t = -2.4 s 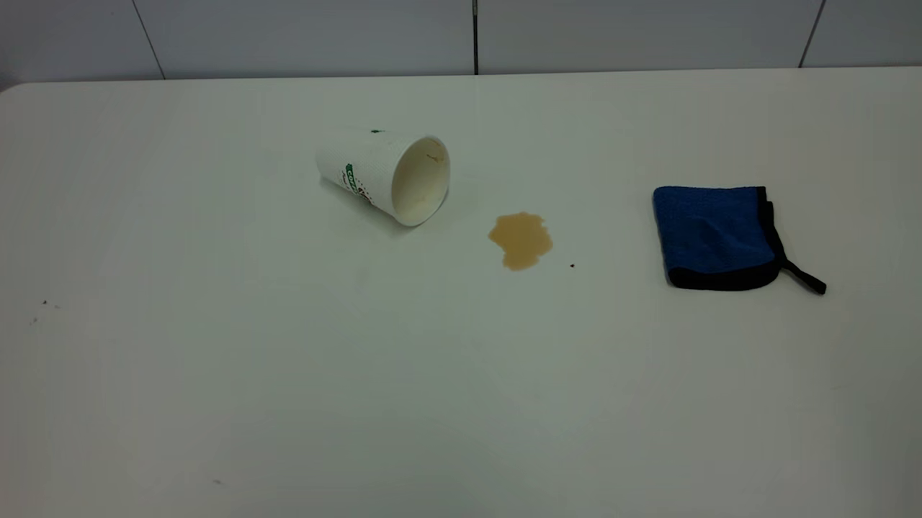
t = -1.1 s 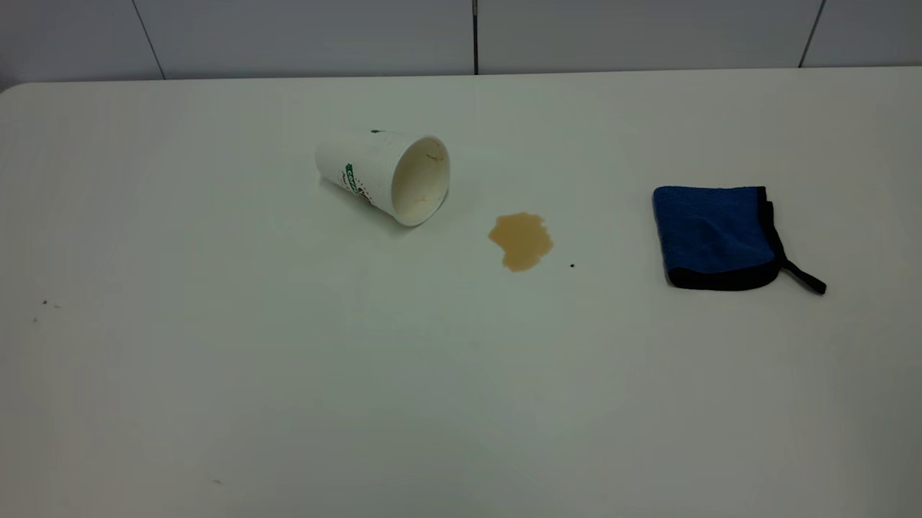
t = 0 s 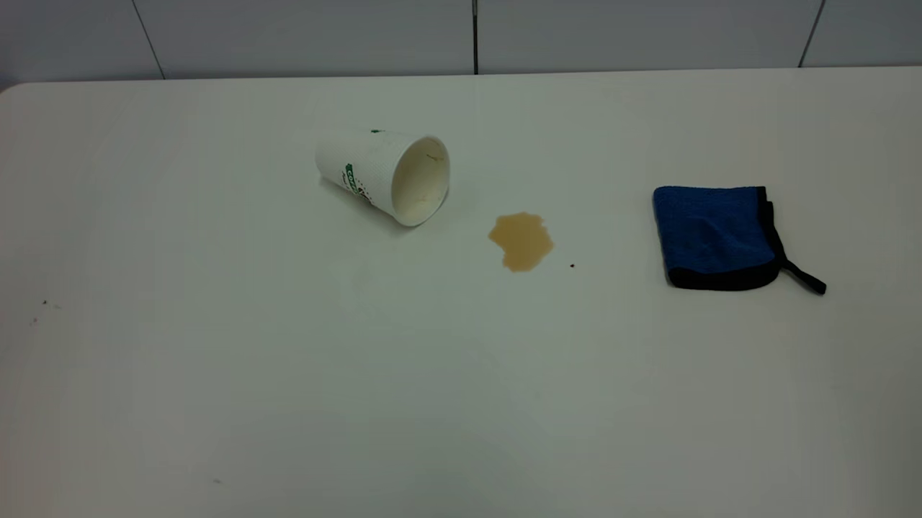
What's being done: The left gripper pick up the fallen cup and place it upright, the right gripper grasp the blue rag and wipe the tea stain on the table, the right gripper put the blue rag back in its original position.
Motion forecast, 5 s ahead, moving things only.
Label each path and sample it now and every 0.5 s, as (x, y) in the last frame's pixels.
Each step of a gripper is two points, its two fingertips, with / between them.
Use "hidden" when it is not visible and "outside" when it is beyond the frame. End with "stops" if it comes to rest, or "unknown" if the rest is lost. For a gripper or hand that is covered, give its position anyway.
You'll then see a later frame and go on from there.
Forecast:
robot's left gripper: outside outside (309, 100)/(360, 122) (478, 88)/(524, 111) (384, 81)/(430, 116) (392, 85)/(437, 122) (387, 108)/(430, 145) (391, 121)/(431, 161) (384, 132)/(422, 172) (363, 112)/(399, 152) (366, 119)/(369, 123)

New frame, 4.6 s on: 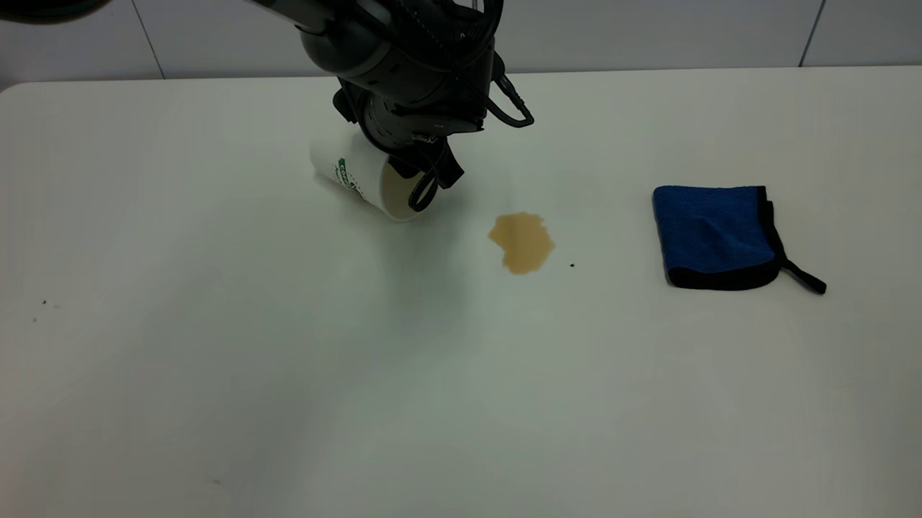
white paper cup: (377, 173) (386, 161) (369, 151) (341, 156) (350, 175) stops
robot's left gripper: (362, 111)/(397, 149) (365, 120)/(368, 122) (333, 99)/(334, 99) (306, 130)/(307, 130) (316, 148)/(320, 149) (305, 134)/(343, 136) outside outside outside outside outside

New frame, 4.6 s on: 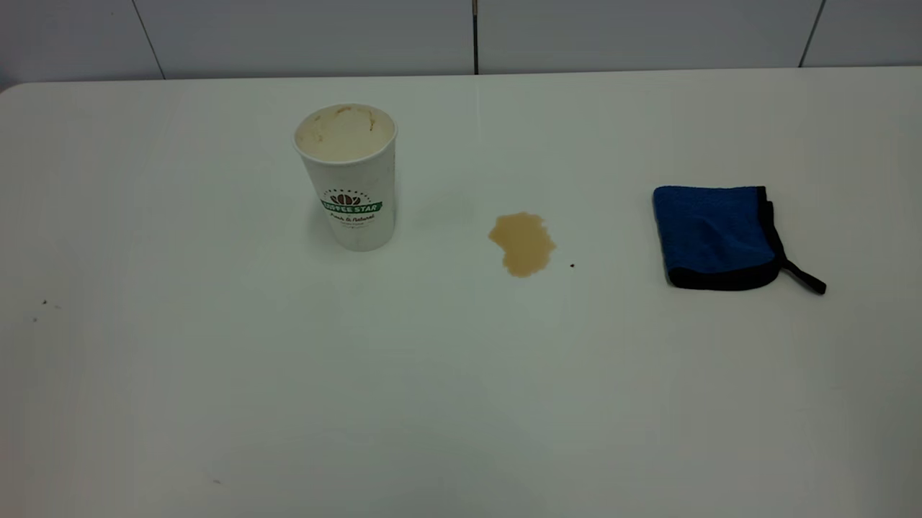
blue rag with black trim: (719, 237) (719, 237) (719, 237) (719, 237) (719, 237) (719, 237) (719, 237) (719, 237) (719, 237) (719, 237) (624, 243)
robot's right gripper: outside outside outside outside outside outside outside (912, 116)/outside (736, 210)/(784, 190) (703, 230)/(745, 209) (658, 227)/(663, 223)

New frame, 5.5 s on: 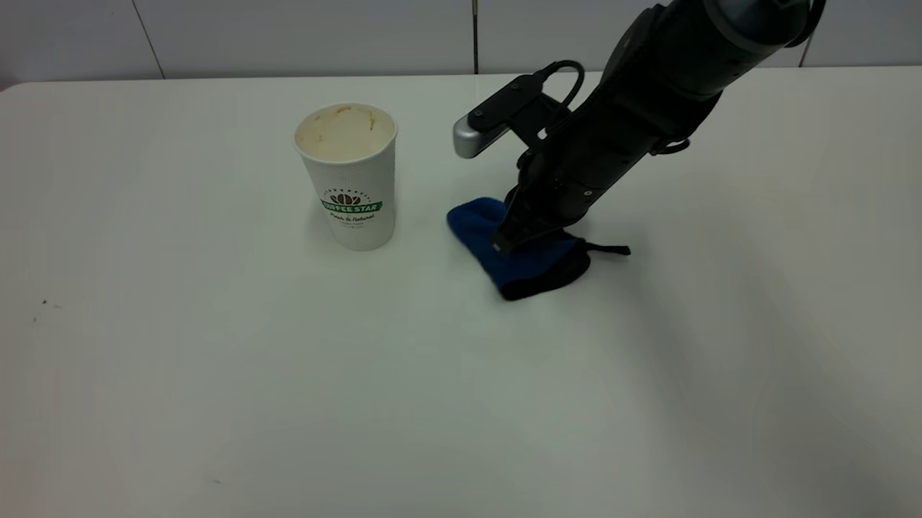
blue rag with black trim: (521, 249) (584, 285) (529, 249) (660, 275) (713, 218) stops
robot's right gripper: (515, 234)/(519, 230) (573, 285)/(577, 281) (523, 227)/(528, 224) (648, 268)/(654, 266) (715, 194)/(725, 192) (711, 113)/(768, 108) (865, 4)/outside outside outside outside outside

